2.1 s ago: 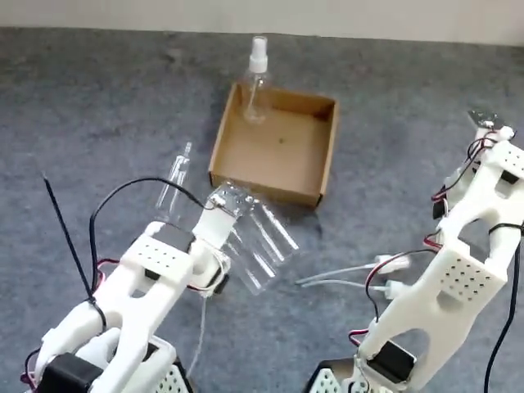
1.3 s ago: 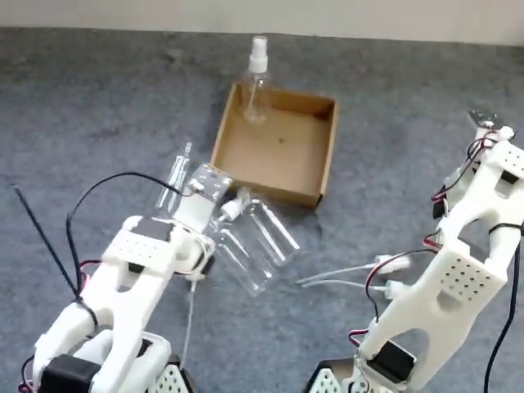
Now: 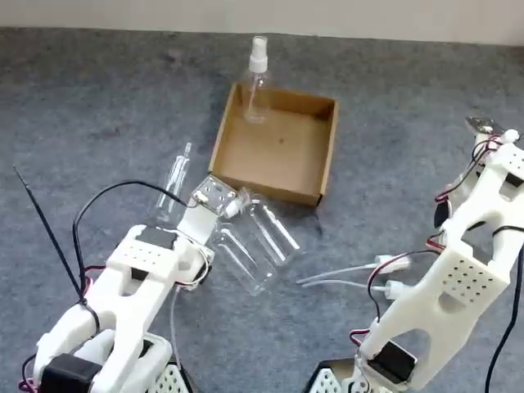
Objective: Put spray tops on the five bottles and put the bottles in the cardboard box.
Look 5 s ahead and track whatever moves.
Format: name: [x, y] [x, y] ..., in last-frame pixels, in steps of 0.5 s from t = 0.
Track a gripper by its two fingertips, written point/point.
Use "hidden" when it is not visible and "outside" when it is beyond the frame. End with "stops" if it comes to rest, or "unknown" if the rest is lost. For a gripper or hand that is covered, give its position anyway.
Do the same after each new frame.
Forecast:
white spray top with tube: [177, 291] [172, 268] [167, 250] [163, 252] [163, 252] [162, 252] [162, 249] [160, 230] [130, 190] [118, 170] [90, 184]
clear plastic bottle: hidden hidden hidden hidden hidden hidden hidden hidden [398, 168] [255, 184] [233, 246]
left gripper: [180, 251]/[195, 256] [167, 226]/[182, 229] [155, 207]/[170, 207] [148, 211]/[163, 210] [148, 211]/[163, 210] [147, 211]/[162, 210] [146, 207]/[161, 207] [143, 188]/[158, 188] [102, 138]/[134, 136] [61, 138]/[105, 122] [31, 157]/[67, 139]
right gripper: [441, 224]/[476, 221] [443, 226]/[477, 225] [445, 225]/[479, 225] [450, 219]/[481, 212] [441, 226]/[479, 232] [439, 219]/[476, 223] [439, 212]/[472, 214] [458, 160]/[490, 163] [382, 144]/[418, 150] [231, 187]/[264, 158] [177, 250]/[219, 214]

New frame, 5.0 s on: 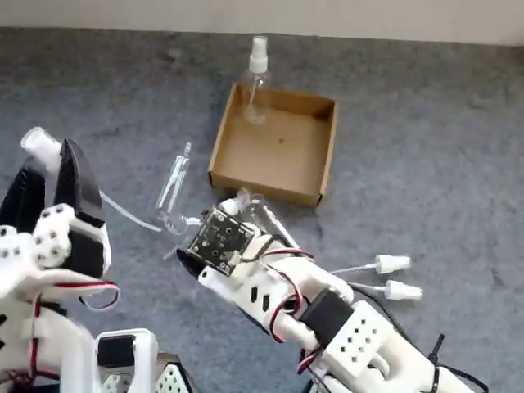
white spray top with tube: [90, 184] [135, 196] [181, 207] [212, 220] [208, 218] [210, 220] [210, 221] [210, 222] [212, 223] [248, 166] [222, 131]
clear plastic bottle: [233, 246] [236, 246] [239, 246] [245, 246] [243, 246] [243, 246] [243, 246] [243, 246] [244, 247] [268, 197] [239, 163]
left gripper: [31, 157]/[67, 139] [83, 168]/[118, 156] [135, 179]/[169, 173] [170, 185]/[203, 184] [159, 180]/[198, 179] [129, 154]/[160, 149] [147, 160]/[177, 159] [165, 166]/[193, 169] [135, 152]/[163, 152] [133, 172]/[170, 171] [173, 185]/[226, 201]
right gripper: [177, 250]/[219, 214] [180, 249]/[223, 213] [184, 248]/[226, 212] [192, 244]/[232, 209] [187, 238]/[231, 209] [187, 237]/[231, 209] [188, 237]/[231, 209] [189, 238]/[231, 209] [190, 240]/[232, 209] [222, 181]/[268, 160] [201, 147]/[246, 127]

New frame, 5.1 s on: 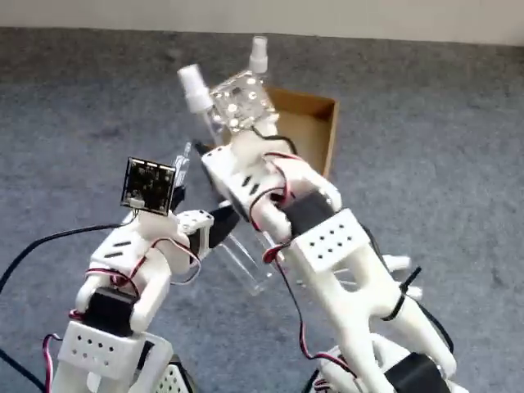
white spray top with tube: [213, 125] [223, 130] [264, 103] [315, 81] [312, 89] [313, 93] [316, 93] stops
clear plastic bottle: [230, 158] [238, 161] [271, 132] [313, 101] [309, 109] [309, 111] [312, 111] [314, 112] hidden hidden [315, 112]
left gripper: [183, 187]/[239, 207] [180, 178]/[235, 198] [173, 178]/[233, 188] [173, 182]/[232, 192] stops
right gripper: [194, 142]/[238, 122] [205, 151]/[249, 129] [252, 130]/[290, 114] [298, 88]/[329, 88] [295, 92]/[327, 94] [295, 98]/[328, 99] [296, 99]/[334, 100] [300, 97]/[341, 101] [301, 82]/[345, 87] [304, 74]/[348, 78] [312, 74]/[355, 77]

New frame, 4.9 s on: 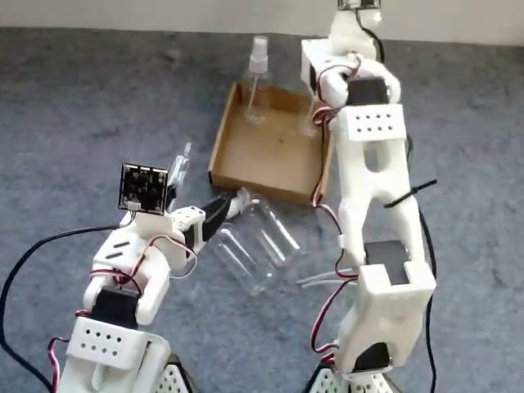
clear plastic bottle: [271, 230] [271, 230] [269, 232] [267, 233] [261, 237] [335, 226] [417, 228] [504, 241] stops
clear plastic bottle: [241, 257] [241, 257] [238, 258] stops
white spray top with tube: [366, 287] [366, 287] [366, 287] [366, 287] [366, 287] [366, 287] [366, 287] [366, 287] [366, 287] [364, 267] [322, 257]
left gripper: [174, 184]/[232, 194] [174, 184]/[232, 194] [174, 184]/[232, 194] [174, 184]/[232, 194] [174, 184]/[232, 194] [197, 197]/[244, 208] [257, 222]/[282, 243] [341, 256]/[339, 293] [352, 277]/[350, 290] [327, 245]/[325, 256] [276, 232]/[280, 242]
right gripper: [314, 68]/[356, 71] [306, 98]/[350, 100] [281, 159]/[321, 153] [256, 220]/[292, 206] [247, 245]/[275, 229] [322, 242]/[352, 233] [403, 243]/[434, 242] [488, 246]/[517, 254] stops

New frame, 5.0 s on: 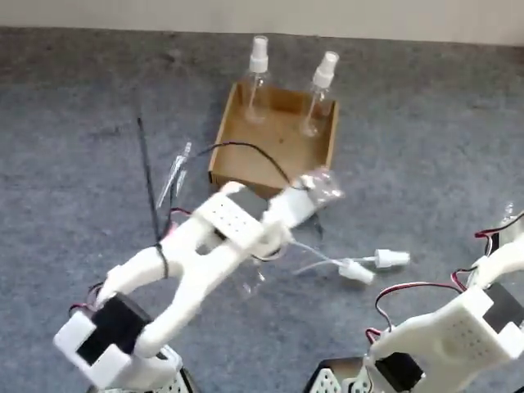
clear plastic bottle: [504, 241] [503, 239] [503, 239] [496, 233] [479, 218] [462, 204] [455, 198] [453, 197] [453, 197] [452, 199] [447, 202]
clear plastic bottle: [234, 260] [232, 260] [234, 260] [230, 262] [220, 267] [211, 272] [232, 260] stops
white spray top with tube: [322, 257] [316, 266] [343, 277] [359, 283] hidden hidden [56, 174] [62, 176] [63, 175] [63, 177] [72, 183]
left gripper: [276, 232]/[280, 242] [242, 227]/[257, 247] [316, 258]/[318, 281] [329, 256]/[326, 278] [249, 205]/[254, 219] [170, 154]/[182, 160] [105, 164]/[121, 163] [106, 175]/[123, 173] [109, 177]/[128, 177] [108, 180]/[130, 188] [115, 180]/[134, 186]
right gripper: [488, 246]/[517, 254] [487, 244]/[517, 252] [487, 244]/[517, 252] [480, 238]/[509, 242] [461, 223]/[491, 217] [443, 208]/[472, 192] [437, 203]/[467, 181] [436, 204]/[467, 180] [436, 205]/[467, 177] [435, 210]/[469, 168] [429, 211]/[462, 180]

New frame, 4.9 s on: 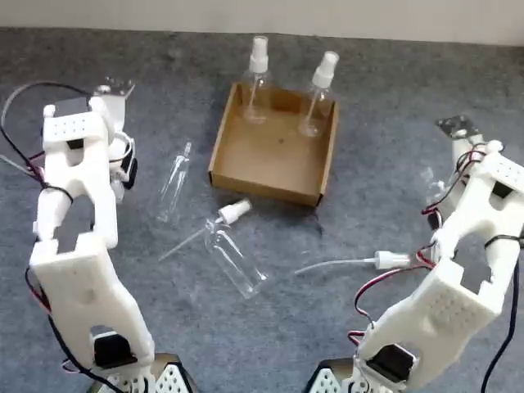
clear plastic bottle: [449, 202] [443, 201] [437, 200] [435, 204] [432, 206] hidden [279, 159] [233, 231] [237, 242] [237, 242] [241, 244]
clear plastic bottle: [235, 260] [235, 260] [235, 260] [235, 260] [235, 260] [235, 260] [235, 260] [235, 260] [230, 264] [230, 264] [224, 267]
white spray top with tube: [61, 179] [120, 200] [167, 216] [167, 216] [167, 216] [137, 219] [108, 201] [103, 153] [144, 163] [182, 194] [203, 209]
left gripper: [108, 180]/[127, 185] [143, 182]/[160, 188] [170, 183]/[187, 190] [170, 183]/[187, 190] [170, 183]/[187, 190] [141, 169]/[161, 172] [87, 150]/[114, 144] [47, 129]/[79, 106] [93, 134]/[120, 115] [138, 154]/[162, 138] [161, 167]/[187, 157]
right gripper: [431, 213]/[463, 180] [423, 205]/[455, 182] [417, 199]/[448, 183] [411, 198]/[442, 183] [408, 196]/[439, 183] [398, 144]/[430, 141] [311, 151]/[345, 135] [210, 237]/[241, 210] [202, 239]/[236, 214] [202, 239]/[236, 214] [207, 241]/[241, 214]

